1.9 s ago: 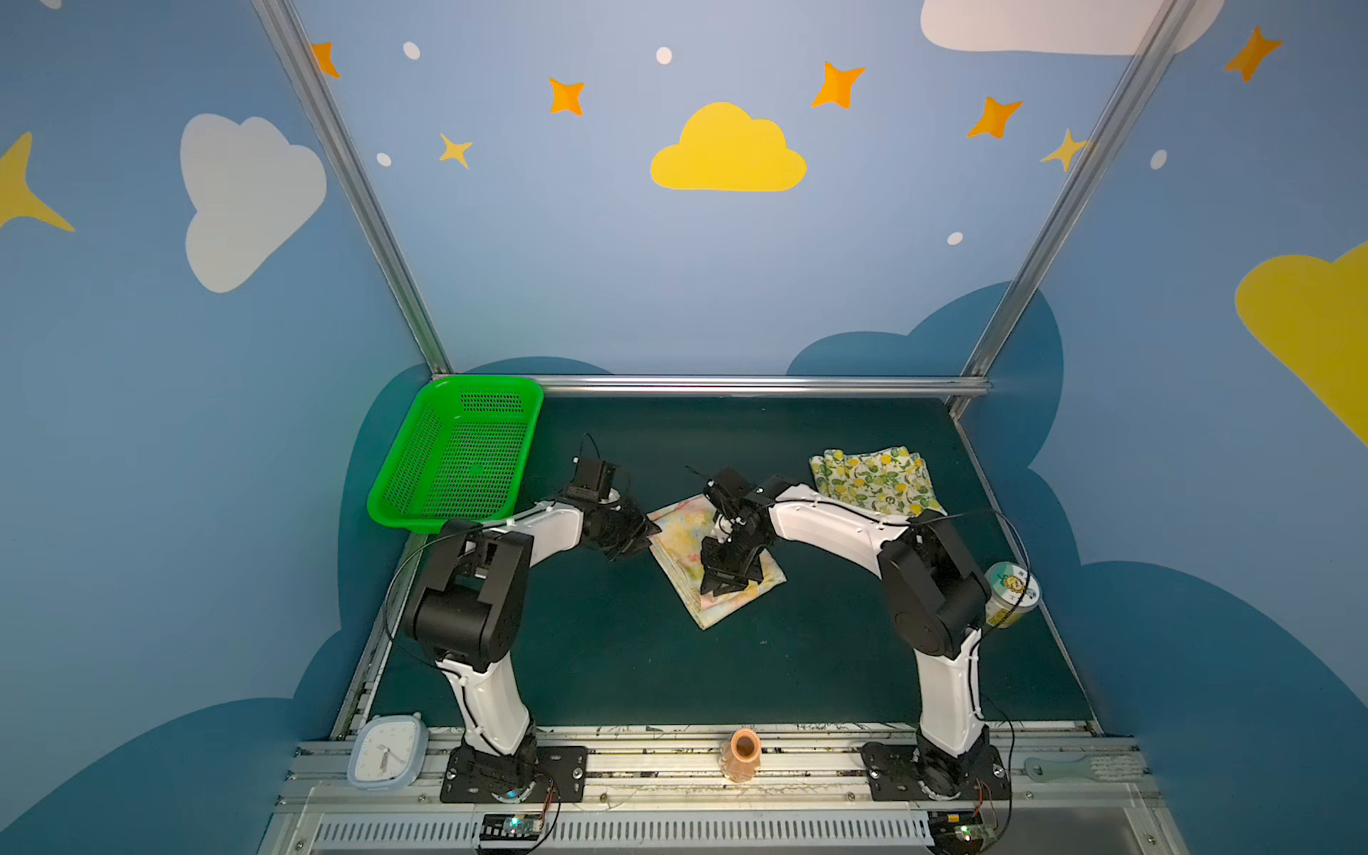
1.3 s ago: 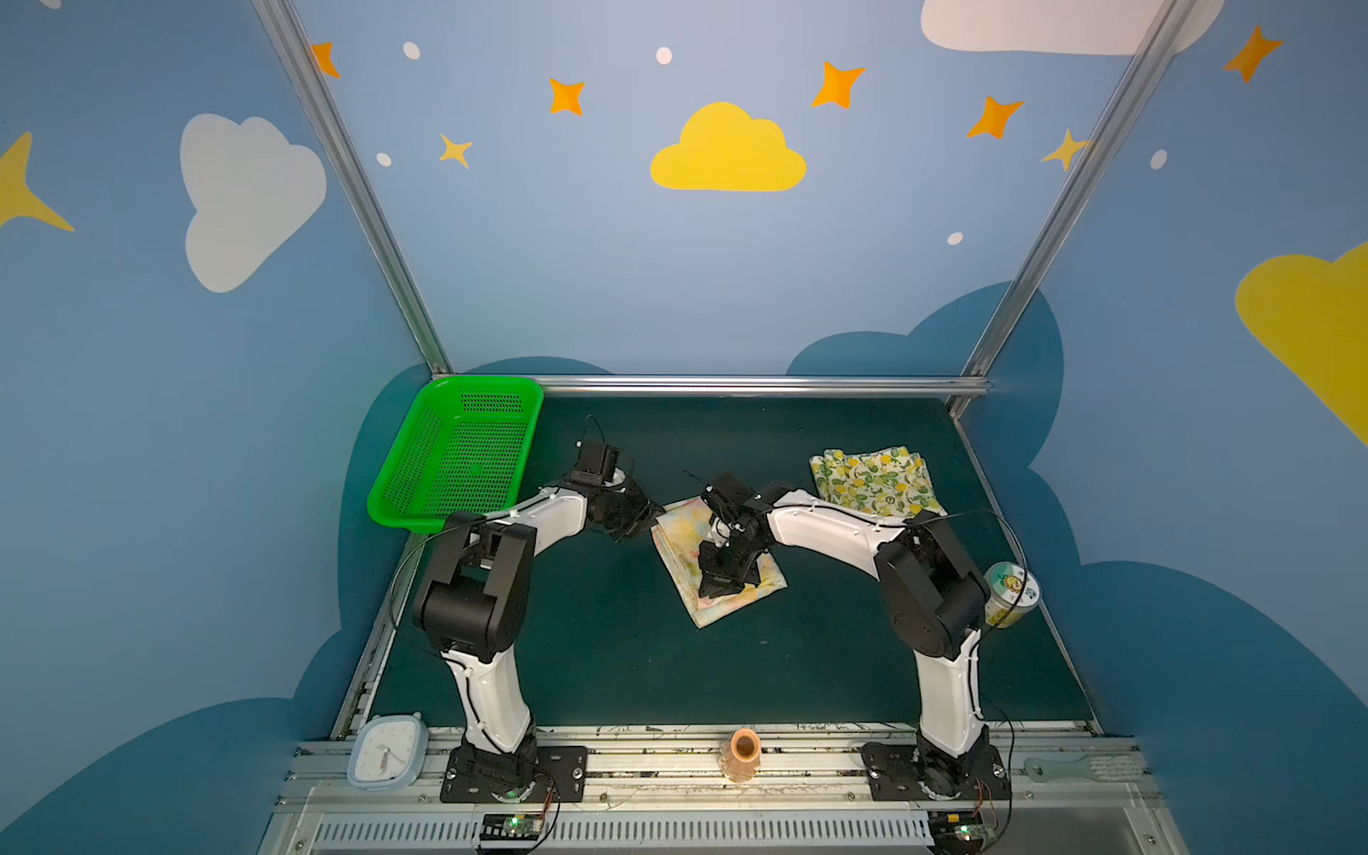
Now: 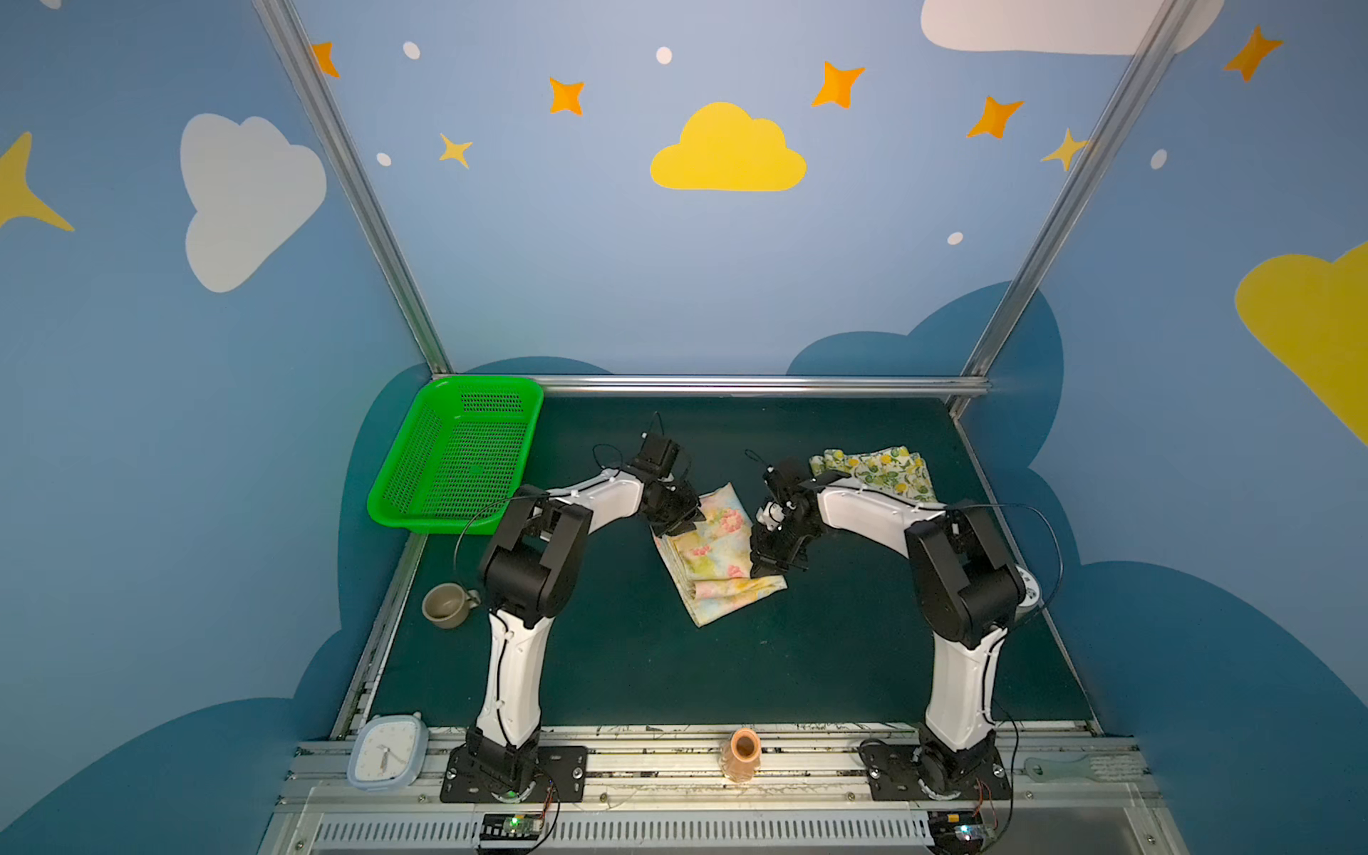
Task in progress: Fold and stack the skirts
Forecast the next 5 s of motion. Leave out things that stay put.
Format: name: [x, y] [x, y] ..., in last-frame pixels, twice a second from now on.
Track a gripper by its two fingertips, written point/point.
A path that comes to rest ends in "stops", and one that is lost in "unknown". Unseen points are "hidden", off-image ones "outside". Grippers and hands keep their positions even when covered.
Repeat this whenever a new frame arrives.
pastel floral skirt: [718, 556] [692, 560] [692, 560] [691, 559] [690, 558] [690, 558] [690, 558] [690, 558] [690, 558] [690, 558] [700, 548]
robot's left gripper: [694, 525]/[703, 518] [699, 495]/[707, 489] [691, 539]/[700, 531] [683, 589]/[692, 582] [669, 557]/[677, 551] [655, 534]/[665, 528] [643, 549]/[652, 543] [663, 526]/[674, 520] [707, 551]/[717, 547] stops
robot's right gripper: [755, 582]/[755, 582] [710, 594]/[710, 594] [734, 510]/[734, 510] [737, 539]/[737, 539] [742, 566]/[742, 566] [720, 586]/[720, 586] [736, 569]/[736, 569] [756, 548]/[774, 558] [756, 564]/[774, 575] [739, 557]/[754, 568] [735, 557]/[744, 564]

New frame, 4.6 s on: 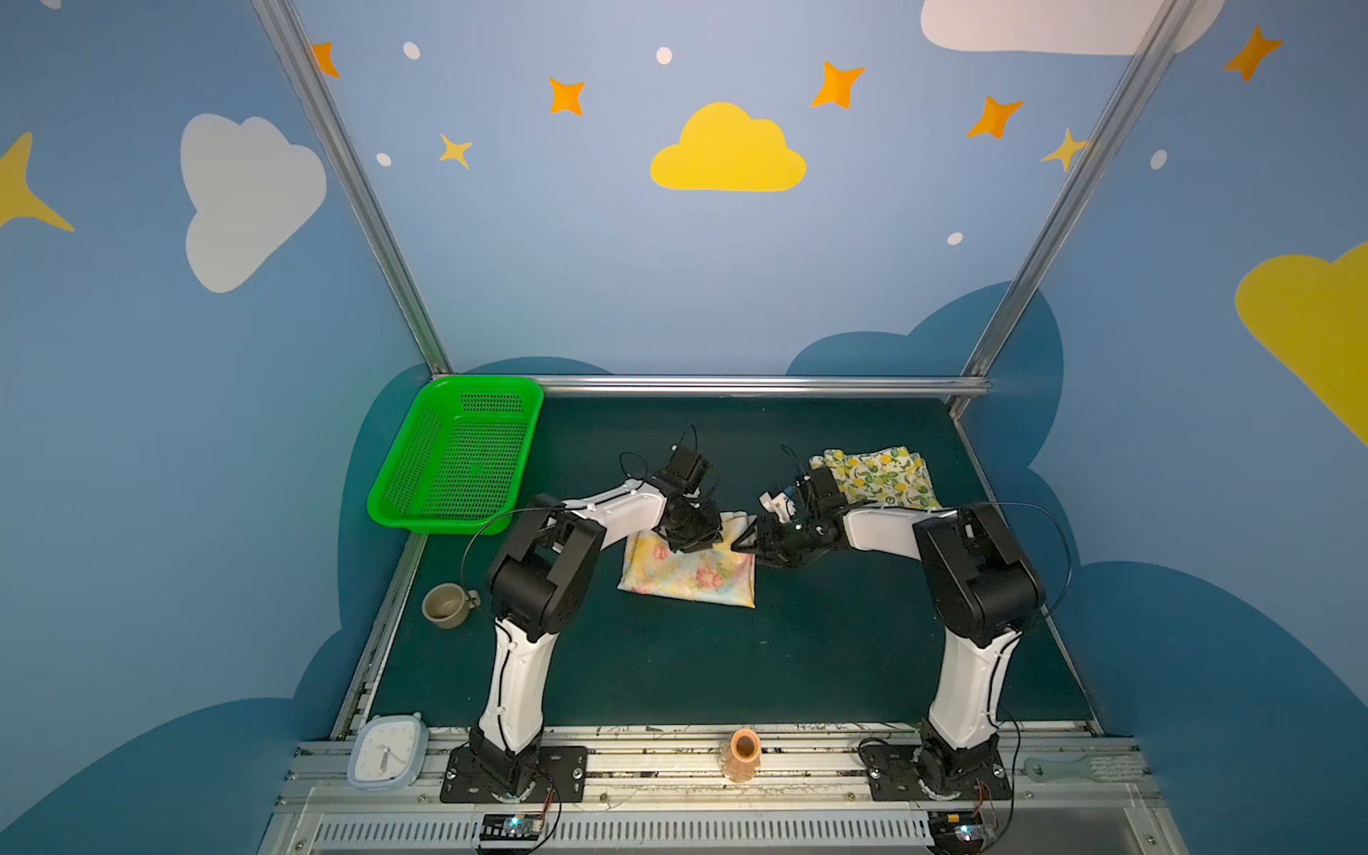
pastel floral skirt: [690, 558] [702, 545] [714, 533] [751, 514] [794, 500] [825, 485] [844, 465] [851, 469] [854, 471] [860, 474] [867, 473]
robot's left gripper: [711, 543]/[720, 539] [711, 543]/[720, 539] [671, 512]/[679, 505] [648, 524]/[657, 516] [646, 524]/[655, 516] [646, 516]/[655, 507] [647, 508]/[656, 500] [647, 509]/[656, 500] [664, 501]/[673, 493] [692, 507]/[701, 499] [707, 514]/[716, 507]
robot's right gripper: [738, 557]/[753, 567] [736, 559]/[742, 564] [741, 533]/[741, 533] [778, 489]/[778, 489] [820, 478]/[820, 478] [851, 462]/[851, 462] [861, 439]/[861, 440] [876, 449]/[876, 449] [890, 453]/[890, 453] [902, 462]/[902, 462] [911, 465]/[911, 465]

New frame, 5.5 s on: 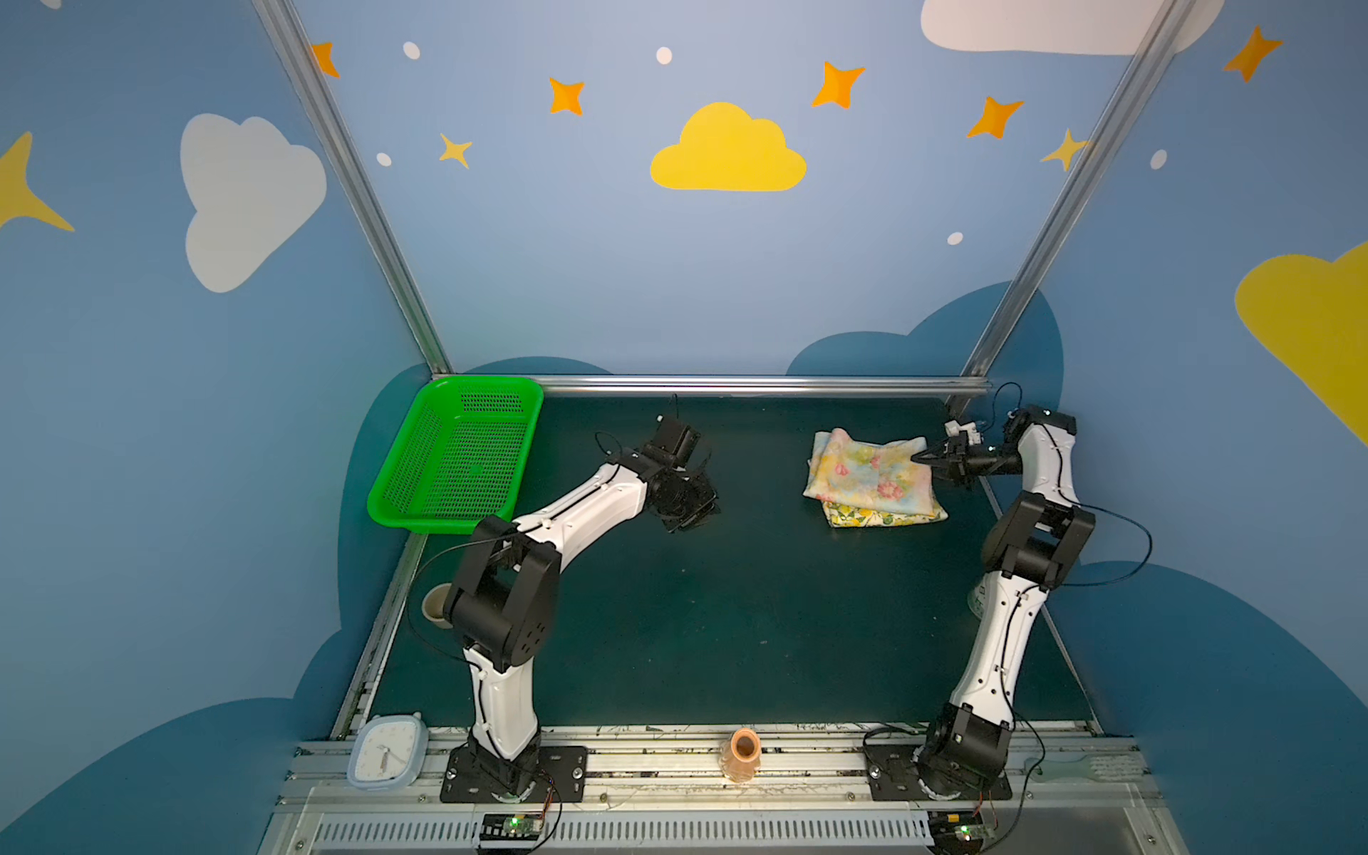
robot's left gripper: [710, 518]/[719, 510] [715, 513]/[724, 506] [727, 512]/[736, 505] [723, 524]/[732, 517] [721, 522]/[730, 515] [719, 525]/[728, 518] [708, 529]/[725, 516] [583, 485]/[626, 454] [479, 560]/[534, 534] [479, 560]/[532, 536] [509, 521]/[560, 508]
robot's right gripper: [916, 461]/[920, 471] [932, 455]/[942, 469] [914, 501]/[929, 515] [921, 516]/[926, 520] [929, 505]/[929, 505] [940, 493]/[940, 494] [928, 488]/[952, 500] [908, 474]/[953, 489] [880, 551]/[926, 558] [873, 526]/[918, 531] [875, 520]/[920, 524]

